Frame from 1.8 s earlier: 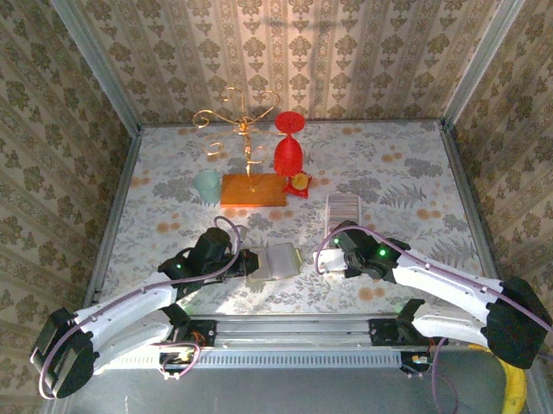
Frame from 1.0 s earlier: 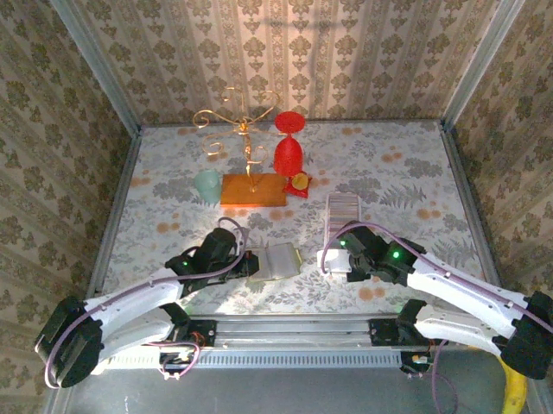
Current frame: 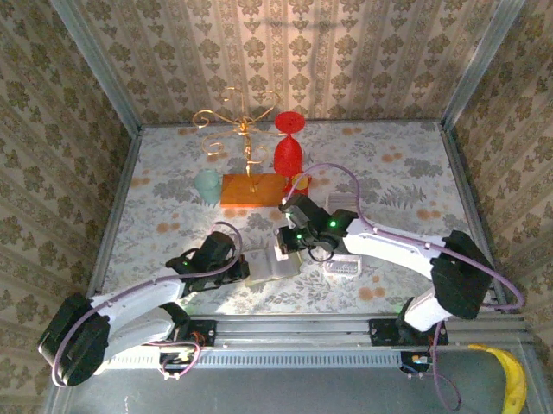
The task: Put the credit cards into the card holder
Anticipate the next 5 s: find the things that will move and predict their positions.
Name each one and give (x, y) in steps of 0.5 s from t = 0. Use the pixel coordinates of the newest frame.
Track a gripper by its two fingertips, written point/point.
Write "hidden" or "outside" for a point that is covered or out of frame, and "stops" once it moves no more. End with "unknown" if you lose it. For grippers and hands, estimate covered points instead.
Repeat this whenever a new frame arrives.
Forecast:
white credit card: (281, 248) (276, 256) (273, 261) (271, 262) (269, 263) (268, 264) (267, 265) (265, 266) (262, 266) stops
robot's right gripper: (281, 242)/(281, 242) (274, 251)/(274, 251) (275, 254)/(275, 254) (273, 254)/(273, 254) (271, 258)/(272, 258) (271, 261)/(271, 261) (267, 262)/(268, 262) (267, 263)/(275, 263) (262, 264)/(268, 264) (260, 267)/(268, 266) (273, 267)/(284, 265)

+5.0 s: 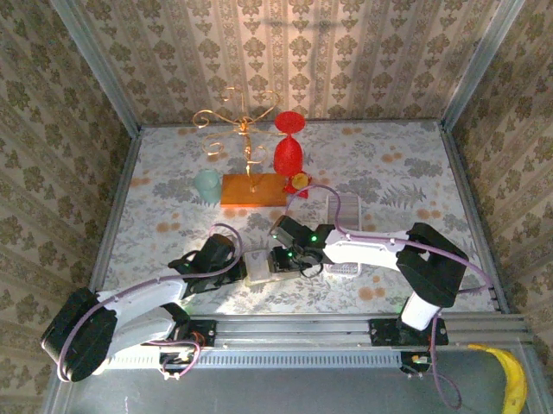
robot's left gripper: (245, 269)/(245, 269) (245, 269)/(245, 269) (245, 269)/(245, 269) (245, 269)/(245, 269) (245, 269)/(245, 269) (245, 269)/(245, 269) (245, 269)/(245, 269) (244, 270)/(244, 270) (241, 269)/(241, 269) (231, 268)/(231, 268) (242, 260)/(243, 260)
robot's right gripper: (274, 267)/(285, 265) (282, 273)/(295, 270) (284, 272)/(301, 268) (277, 271)/(293, 267) (273, 273)/(290, 270) (263, 271)/(279, 269) (259, 267)/(273, 266) (254, 266)/(267, 266) (250, 266)/(264, 267) (248, 269)/(261, 269) (285, 249)/(295, 233)

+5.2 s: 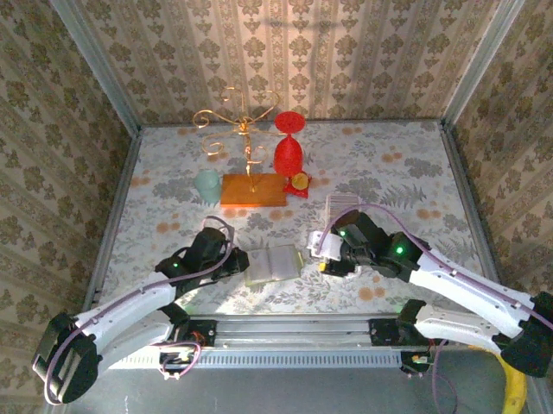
white credit card: hidden hidden hidden hidden hidden hidden hidden hidden hidden (311, 248) (286, 257)
robot's right gripper: (322, 263)/(326, 238) (346, 257)/(344, 230) (341, 261)/(338, 234) (339, 256)/(337, 241) (339, 254)/(338, 246) (339, 253)/(338, 246) (341, 252)/(340, 248) (344, 255)/(344, 254) (337, 253)/(337, 253) (314, 242)/(314, 242) (287, 259)/(287, 259)

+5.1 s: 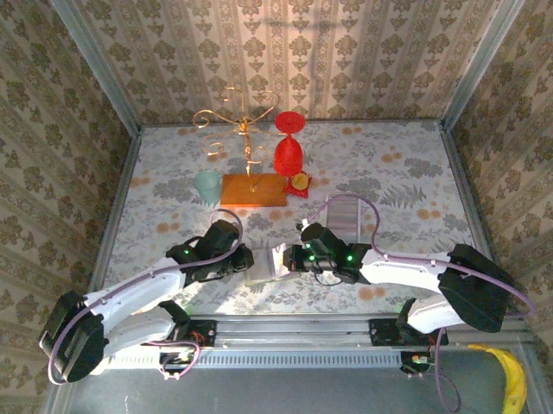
white credit card: (281, 260) (278, 260) (275, 260) (274, 260) (275, 259) (274, 260) (270, 263) (268, 266) (266, 268) stops
robot's left gripper: (248, 259)/(251, 258) (249, 268)/(250, 267) (249, 270)/(249, 270) (250, 270)/(250, 270) (250, 270)/(250, 270) (250, 271)/(250, 271) (250, 271)/(250, 271) (249, 272)/(249, 272) (248, 270)/(248, 270) (240, 274)/(243, 273) (242, 274)/(242, 273)
robot's right gripper: (284, 258)/(284, 258) (281, 257)/(281, 257) (277, 257)/(277, 257) (280, 256)/(280, 256) (280, 256)/(280, 256) (278, 258)/(278, 258) (274, 260)/(274, 260) (274, 265)/(274, 265) (269, 266)/(269, 266) (266, 266)/(266, 266) (266, 269)/(269, 269)

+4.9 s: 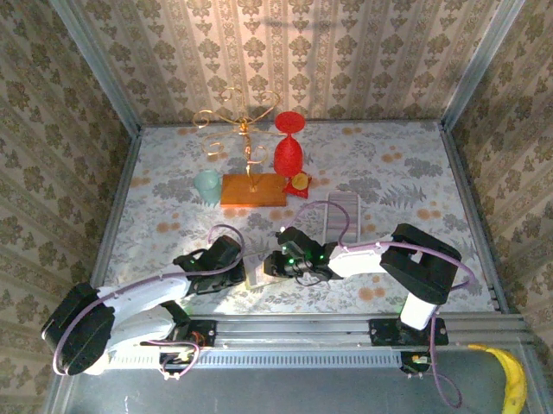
robot's left gripper: (242, 274)/(242, 273) (243, 274)/(243, 273) (243, 273)/(243, 273) (243, 273)/(244, 273) (244, 273)/(244, 273) (244, 273)/(244, 273) (244, 273)/(245, 272) (245, 273)/(245, 272) (245, 273)/(245, 273) (242, 273)/(242, 273) (225, 270)/(225, 269)
robot's right gripper: (266, 269)/(270, 269) (260, 268)/(265, 268) (266, 269)/(272, 269) (262, 270)/(269, 270) (261, 271)/(267, 270) (277, 271)/(290, 270) (281, 274)/(295, 273) (270, 270)/(285, 270) (258, 268)/(272, 269) (252, 269)/(263, 270) (240, 267)/(247, 267)

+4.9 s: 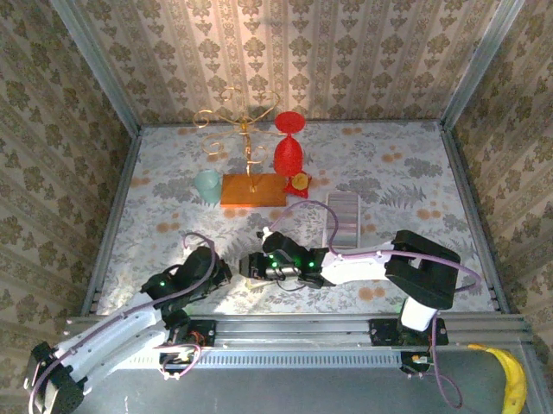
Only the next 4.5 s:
white credit card: hidden hidden hidden hidden hidden hidden hidden hidden (296, 242) (280, 259)
robot's left gripper: (228, 270)/(228, 270) (230, 267)/(234, 266) (238, 263)/(244, 262) (240, 264)/(246, 262) (241, 265)/(243, 265) (241, 266)/(242, 266) (241, 266)/(242, 266) (239, 268)/(242, 267) (239, 268)/(251, 264) (242, 270)/(254, 266)
robot's right gripper: (240, 269)/(248, 270) (284, 244)/(292, 232) (343, 260)/(343, 236) (341, 260)/(338, 234) (339, 256)/(337, 242) (338, 250)/(338, 245) (340, 248)/(340, 247) (335, 247)/(335, 247) (297, 240)/(297, 240) (279, 258)/(279, 258)

